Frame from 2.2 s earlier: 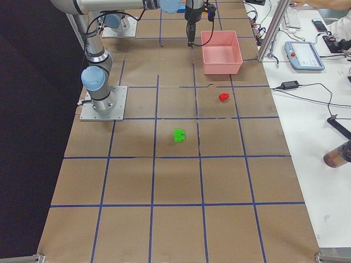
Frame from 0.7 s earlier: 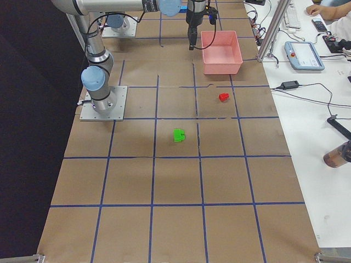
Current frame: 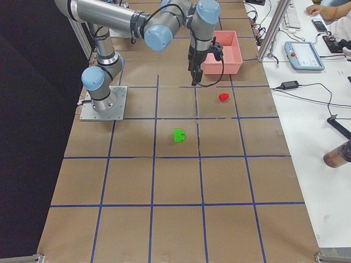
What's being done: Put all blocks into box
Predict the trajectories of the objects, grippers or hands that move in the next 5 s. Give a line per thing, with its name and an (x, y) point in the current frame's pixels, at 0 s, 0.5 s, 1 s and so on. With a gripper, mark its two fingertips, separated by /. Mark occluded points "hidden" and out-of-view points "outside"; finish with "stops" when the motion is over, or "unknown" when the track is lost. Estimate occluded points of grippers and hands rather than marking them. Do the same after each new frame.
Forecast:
green block: (179, 135) (179, 135) (179, 135) (179, 135) (179, 135) (179, 136) (186, 128) (198, 115) (210, 102) (215, 79) (218, 58)
blue block: hidden hidden hidden (182, 9) (182, 8) (190, 5) hidden hidden hidden hidden (213, 50)
robot's left gripper: outside outside (184, 3)/(184, 9) (184, 8)/(183, 13) (185, 8)/(184, 12) (191, 4)/(189, 8) (204, 5)/(200, 9) (212, 19)/(207, 23) (218, 36)/(213, 41) (221, 29)/(213, 36) (218, 8)/(213, 15)
robot's right gripper: (191, 71)/(194, 85) (187, 103)/(191, 118) (186, 119)/(189, 133) (184, 124)/(186, 139) (182, 127)/(183, 141) (180, 130)/(181, 142) (181, 131)/(181, 141) (194, 128)/(195, 138) (211, 102)/(213, 113) (219, 70)/(221, 80) (220, 53)/(222, 62)

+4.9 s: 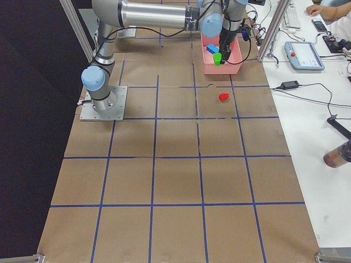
yellow block: hidden hidden (203, 9) hidden hidden hidden hidden (216, 16) (216, 34) (215, 41) (213, 36)
robot's left gripper: (219, 10)/(214, 17) (208, 1)/(206, 7) (204, 1)/(202, 7) (203, 6)/(202, 12) (203, 8)/(202, 12) (205, 9)/(205, 9) (210, 8)/(210, 8) (215, 17)/(214, 18) (215, 38)/(214, 39) (216, 37)/(212, 43) (212, 28)/(210, 36)
robot's right gripper: (220, 56)/(222, 64) (219, 44)/(221, 51) (219, 49)/(221, 56) (219, 46)/(220, 56) (218, 38)/(219, 48) (225, 52)/(229, 63) (230, 72)/(236, 83) (229, 83)/(234, 94) (225, 89)/(229, 100) (225, 94)/(227, 100) (226, 95)/(228, 99)

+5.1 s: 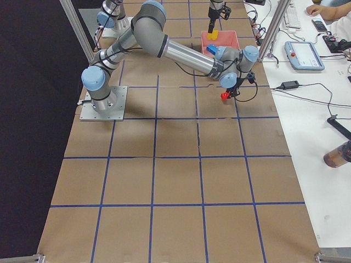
red block: (225, 96) (230, 81) (232, 68) (229, 59) (226, 52) (220, 49) (223, 51) (226, 53) (229, 54) stops
yellow block: (212, 35) hidden hidden hidden (207, 53) stops
robot's left gripper: (212, 29)/(210, 36) (211, 30)/(210, 38) (211, 30)/(210, 38) (212, 28)/(211, 36) (207, 13)/(206, 20) outside/(201, 5) outside outside stops
robot's right gripper: (227, 94)/(229, 98) (235, 80)/(236, 84) (235, 67)/(236, 72) (234, 63)/(235, 68) (229, 49)/(230, 53) (223, 48)/(223, 52) (223, 45)/(223, 54) (226, 42)/(226, 52) (222, 40)/(223, 51) (201, 38)/(201, 49) (190, 36)/(190, 47)

